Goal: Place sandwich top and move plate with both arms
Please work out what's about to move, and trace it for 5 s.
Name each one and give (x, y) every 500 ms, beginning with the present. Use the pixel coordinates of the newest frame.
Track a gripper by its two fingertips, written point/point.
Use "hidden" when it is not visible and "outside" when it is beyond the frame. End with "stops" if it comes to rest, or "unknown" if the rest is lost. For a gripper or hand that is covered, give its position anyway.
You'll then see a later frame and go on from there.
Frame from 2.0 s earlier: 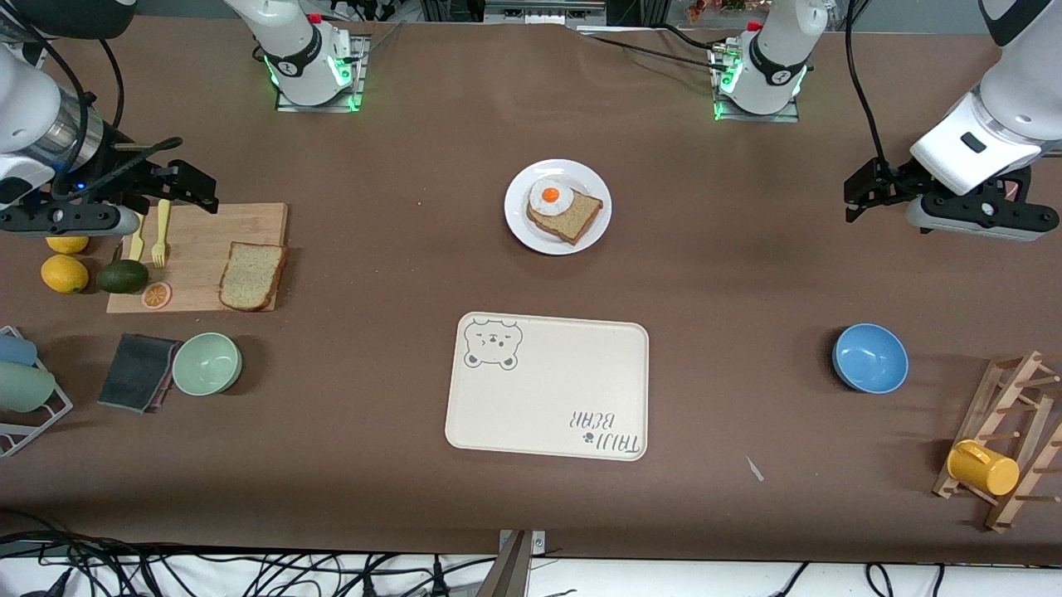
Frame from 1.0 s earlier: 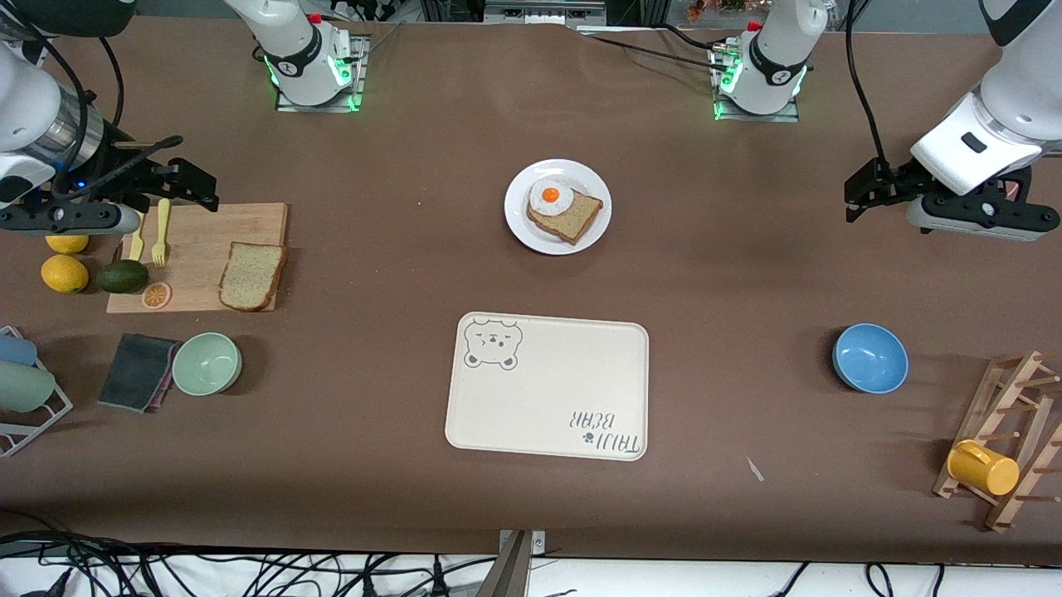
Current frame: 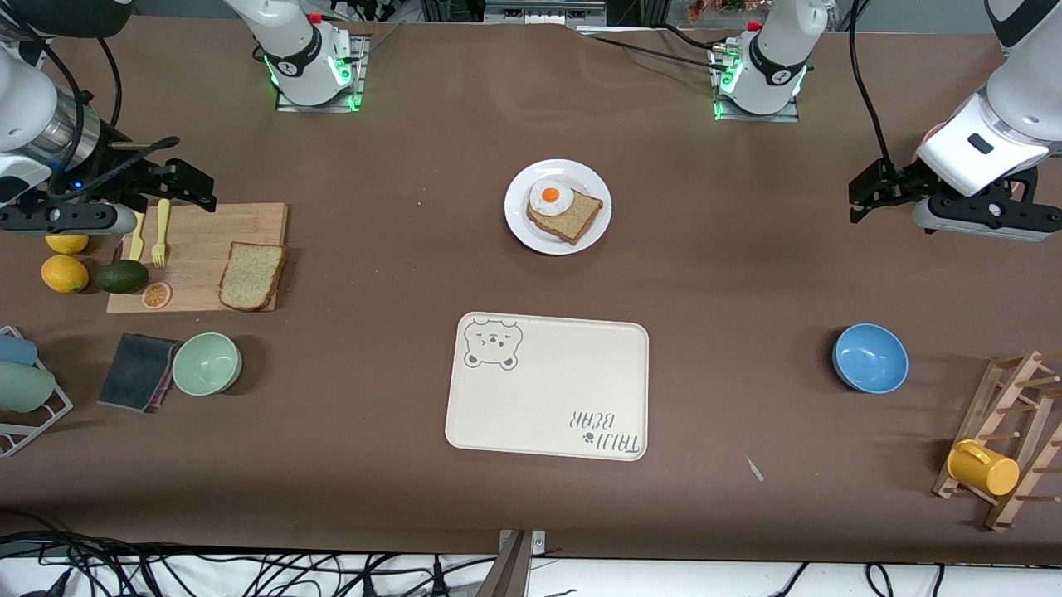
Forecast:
robot's left gripper: (854, 216)/(921, 226) (854, 216)/(921, 226) (847, 215)/(914, 226) (794, 217)/(854, 232) (793, 216)/(853, 231) (796, 217)/(855, 232) stops
robot's right gripper: (149, 207)/(211, 206) (148, 207)/(211, 206) (148, 207)/(211, 206) (148, 207)/(211, 206) (143, 208)/(206, 208) (144, 209)/(206, 209) (146, 212)/(208, 212) (150, 219)/(211, 219) (198, 256)/(255, 255) (231, 273)/(284, 276) (243, 272)/(281, 273)

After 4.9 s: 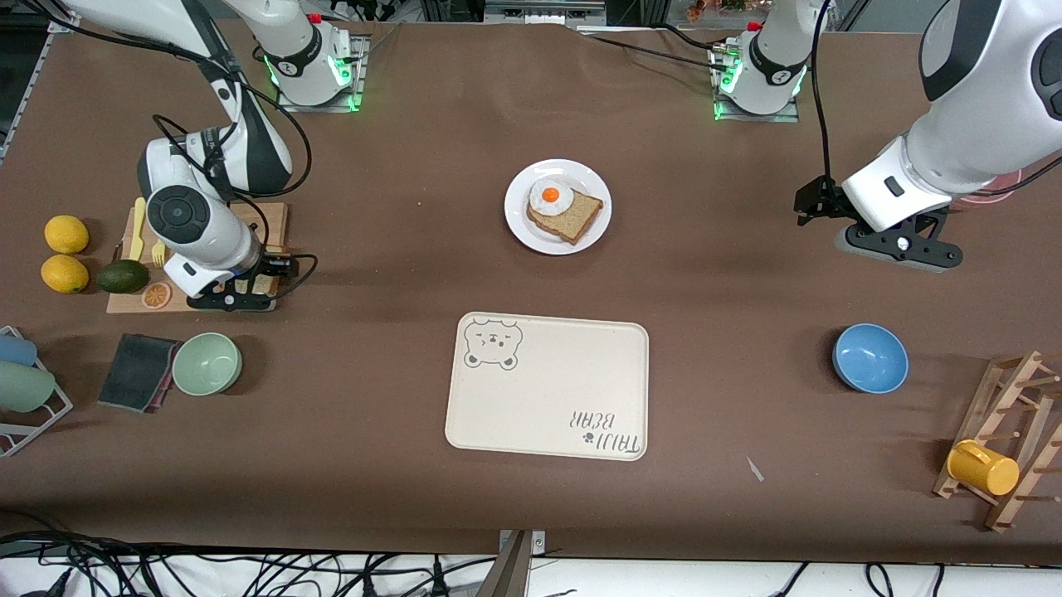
plain bread slice: (252, 275) (252, 275) (252, 275) (252, 275) (252, 275) (252, 275) (296, 266) (349, 255) (444, 231) (517, 202) (534, 199)
robot's right gripper: (244, 273)/(286, 274) (254, 273)/(277, 275) (260, 282)/(282, 284) (257, 284)/(279, 286) (262, 285)/(274, 286) (264, 285)/(270, 286) (277, 282)/(280, 282) (344, 263)/(348, 263) (468, 224)/(472, 225) (540, 194)/(543, 194) (561, 174)/(564, 175)

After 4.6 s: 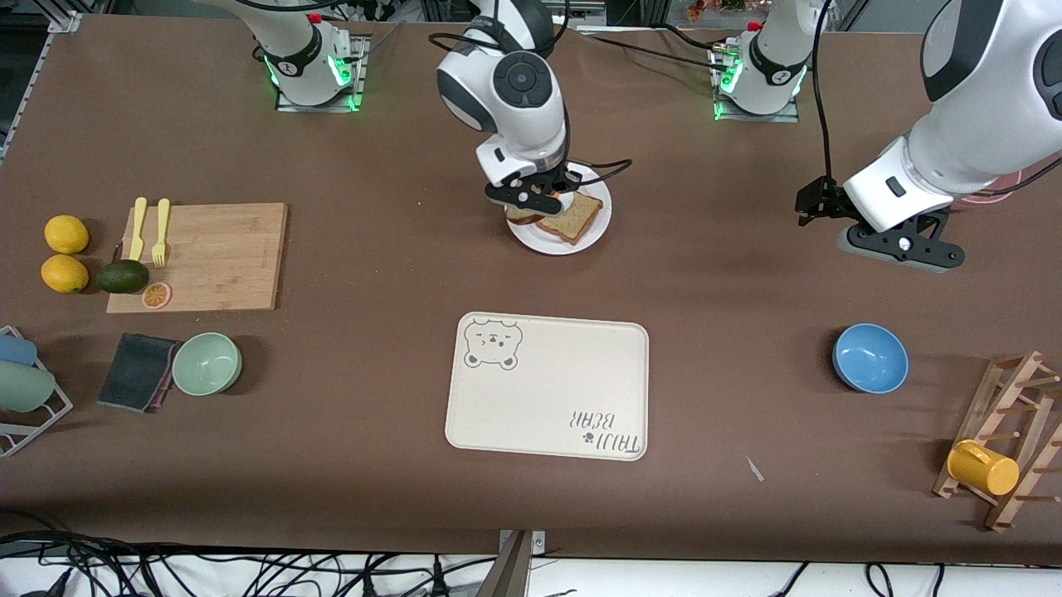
robot's left gripper: (803, 219)/(864, 233) (805, 219)/(866, 233) (806, 219)/(867, 233) (809, 220)/(870, 233) (812, 220)/(873, 233) (759, 217)/(813, 234) (670, 243)/(714, 262) (609, 245)/(644, 269) (589, 237)/(616, 260) (583, 224)/(601, 241) (586, 226)/(594, 234)
robot's right gripper: (547, 189)/(550, 190) (563, 175)/(565, 176) (563, 190)/(565, 191) (542, 212)/(562, 217) (524, 221)/(568, 235) (377, 234)/(432, 241) (214, 231)/(274, 229) (172, 221)/(233, 220) stops

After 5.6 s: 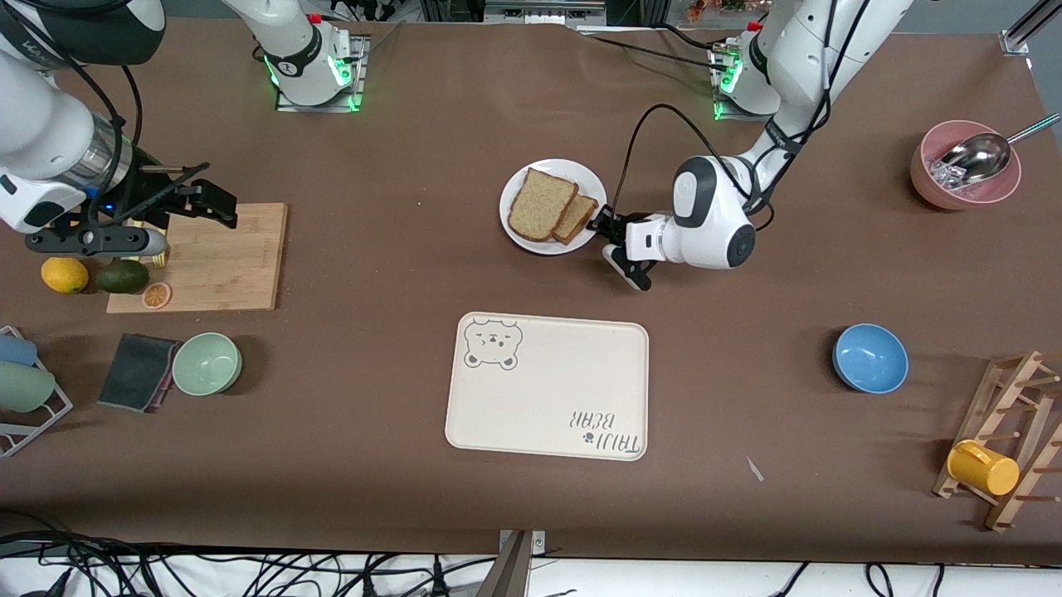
plain bread slice: (541, 204) (555, 227) (565, 265) (557, 341) (557, 385) (548, 382) stops
white plate: (553, 206) (567, 227) (578, 262) (568, 333) (567, 375) (560, 372) stops
browned toast slice: (561, 212) (579, 234) (593, 269) (584, 338) (580, 377) (573, 374) stops
robot's left gripper: (588, 225)/(590, 227) (617, 233)/(617, 235) (625, 272)/(626, 274) (620, 340)/(621, 341) (618, 378)/(619, 378) (608, 374)/(609, 374) (600, 368)/(601, 368) (597, 365)/(603, 369) (603, 372)/(619, 381) (630, 381)/(651, 393) (649, 378)/(683, 391)

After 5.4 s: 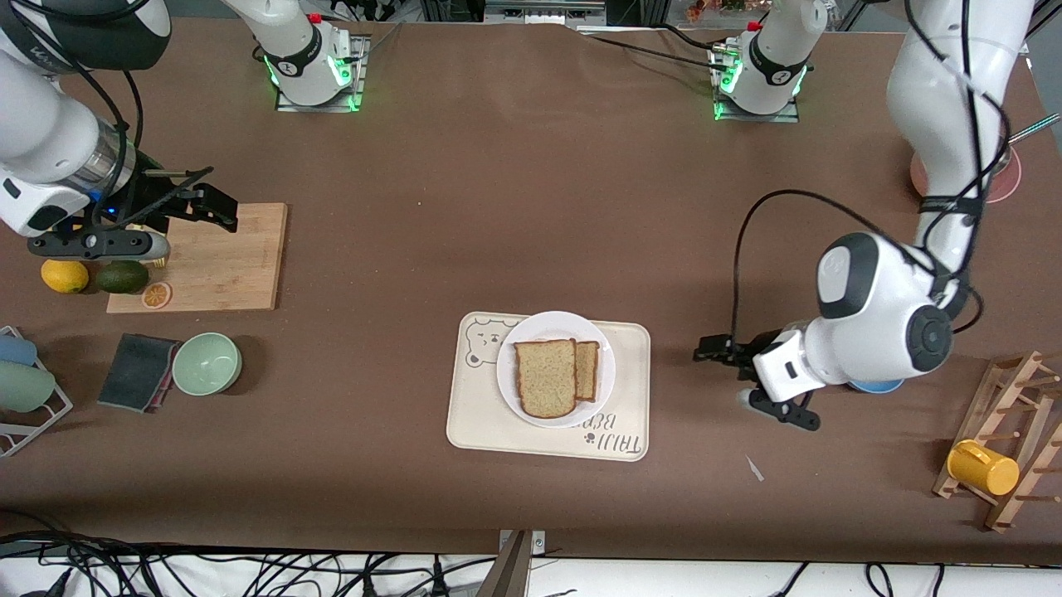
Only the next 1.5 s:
robot's left gripper: (697, 354)/(738, 372) (774, 289)/(831, 308) (849, 229)/(916, 237) (848, 208)/(913, 216)

